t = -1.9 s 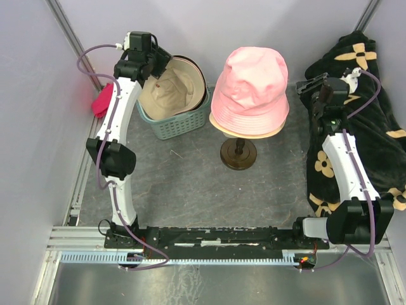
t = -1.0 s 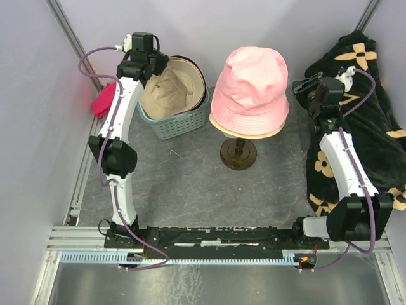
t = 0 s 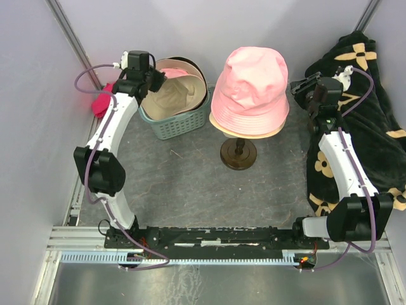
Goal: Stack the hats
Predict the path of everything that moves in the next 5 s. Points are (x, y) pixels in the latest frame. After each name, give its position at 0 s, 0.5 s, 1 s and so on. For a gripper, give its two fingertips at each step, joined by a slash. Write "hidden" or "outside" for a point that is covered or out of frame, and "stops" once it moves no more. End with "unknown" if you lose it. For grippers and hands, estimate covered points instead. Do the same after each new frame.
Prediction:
pink bucket hat with beige lining: (173, 94) (174, 96) (174, 96) (174, 96) (174, 95) (174, 93) (169, 81) (169, 59) (185, 40) (207, 28) (222, 21)
robot's left gripper: (165, 78)/(165, 78) (158, 94)/(158, 94) (155, 92)/(155, 92) (159, 90)/(162, 83) (163, 89)/(166, 82) (167, 75)/(167, 75) (160, 57)/(160, 57) (154, 30)/(154, 30) (174, 7)/(174, 7) outside outside
robot's right gripper: (293, 83)/(298, 90) (292, 83)/(298, 90) (292, 84)/(298, 90) (292, 84)/(297, 90) (290, 84)/(296, 90) (298, 76)/(305, 82) (310, 63)/(318, 69) (312, 32)/(321, 37) (291, 15)/(301, 18) (277, 15)/(287, 16) (265, 22)/(276, 22)

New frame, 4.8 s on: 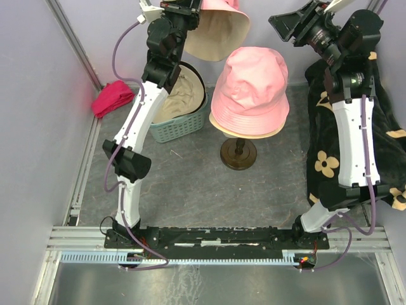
pink bucket hat with beige lining: (218, 22) (226, 21) (232, 20) (234, 18) (245, 15) (255, 14) (263, 17) (271, 24) (275, 29) (272, 31) (266, 35)
robot's left gripper: outside outside outside outside outside (237, 1)/(237, 1) (243, 4)/(243, 4) (252, 9)/(252, 9) (250, 15)/(250, 15) (245, 26)/(245, 26) (239, 36)/(239, 36)
robot's right gripper: (271, 18)/(281, 19) (260, 26)/(271, 25) (258, 32)/(269, 31) (256, 37)/(263, 37) (269, 32)/(269, 32) (287, 24)/(287, 24) (297, 31)/(297, 31) (305, 35)/(305, 35) (308, 37)/(308, 37) (304, 43)/(304, 43) (298, 50)/(298, 50)

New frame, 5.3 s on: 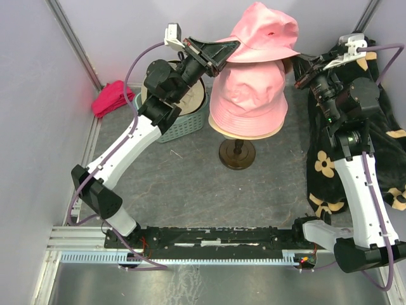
pink bucket hat with beige lining: (262, 37) (258, 46) (255, 53) (252, 59) (251, 65) (235, 58) (246, 62) (250, 62) (252, 64) stops
robot's left gripper: (236, 40)/(236, 40) (232, 54)/(232, 54) (229, 68)/(229, 68) (227, 76)/(227, 76) (227, 82)/(227, 82) (215, 75)/(215, 75) (223, 78)/(223, 78) (227, 77)/(227, 77) (231, 80)/(231, 80) (231, 80)/(231, 80) (234, 81)/(234, 81)
robot's right gripper: (296, 52)/(296, 52) (292, 61)/(292, 61) (290, 67)/(290, 67) (290, 71)/(290, 71) (291, 79)/(292, 79) (319, 81)/(326, 82) (306, 80)/(312, 90) (299, 74)/(291, 87) (297, 73)/(286, 85) (296, 77)/(285, 88) (293, 76)/(281, 87)

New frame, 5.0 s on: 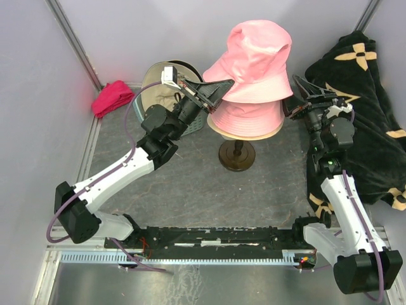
pink bucket hat with beige lining: (253, 65) (253, 67) (252, 70) (252, 77) (251, 83) (249, 90) stops
robot's left gripper: (234, 81)/(234, 81) (233, 83)/(233, 83) (230, 88)/(230, 88) (231, 96)/(231, 96) (230, 107)/(230, 107) (227, 112)/(227, 112) (224, 111)/(222, 108) (215, 108)/(212, 103) (204, 102)/(202, 97) (209, 92)/(206, 86) (216, 85)/(212, 79)
robot's right gripper: (293, 76)/(281, 87) (289, 78)/(286, 81) (289, 85)/(289, 85) (288, 89)/(288, 89) (286, 94)/(286, 94) (286, 99)/(286, 99) (287, 99)/(287, 99) (289, 96)/(287, 100) (291, 95)/(288, 99) (292, 92)/(289, 97) (293, 89)/(289, 94)

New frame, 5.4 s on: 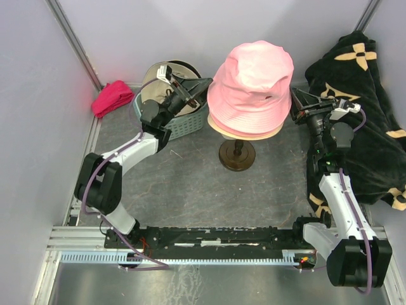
pink bucket hat with beige lining: (251, 88) (251, 88) (251, 89) (251, 93) (251, 96) (252, 95) (252, 95) (252, 96) stops
robot's left gripper: (217, 85)/(212, 79) (219, 80)/(218, 78) (218, 82)/(218, 82) (216, 86)/(216, 86) (216, 89)/(216, 89) (219, 85)/(219, 85) (220, 85)/(220, 85) (219, 88)/(219, 88) (219, 89)/(219, 89) (220, 88)/(220, 88) (221, 100)/(220, 96)
robot's right gripper: (292, 88)/(289, 92) (291, 87)/(288, 90) (290, 89)/(290, 89) (291, 93)/(291, 93) (289, 95)/(289, 95) (288, 96)/(288, 96) (287, 96)/(287, 96) (286, 97)/(286, 97) (286, 98)/(286, 98) (285, 98)/(285, 98) (280, 115)/(280, 119)

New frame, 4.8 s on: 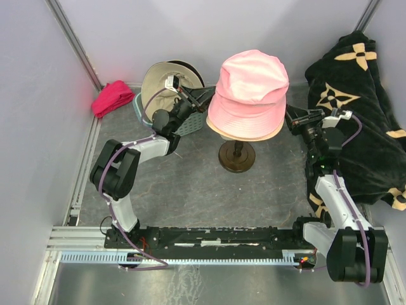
robot's left gripper: (220, 89)/(219, 88) (222, 105)/(220, 99) (211, 99)/(209, 93) (180, 89)/(180, 80) (163, 72)/(169, 59) (160, 76)/(167, 63) (160, 76)/(166, 63) (160, 73)/(166, 59) (162, 71)/(167, 60) (165, 72)/(168, 64) (166, 76)/(169, 68)
robot's right gripper: (284, 105)/(284, 106) (283, 115)/(283, 119) (290, 116)/(291, 122) (298, 110)/(299, 116) (305, 98)/(307, 104) (303, 96)/(305, 103) (303, 95)/(305, 101) (302, 93)/(304, 99) stops

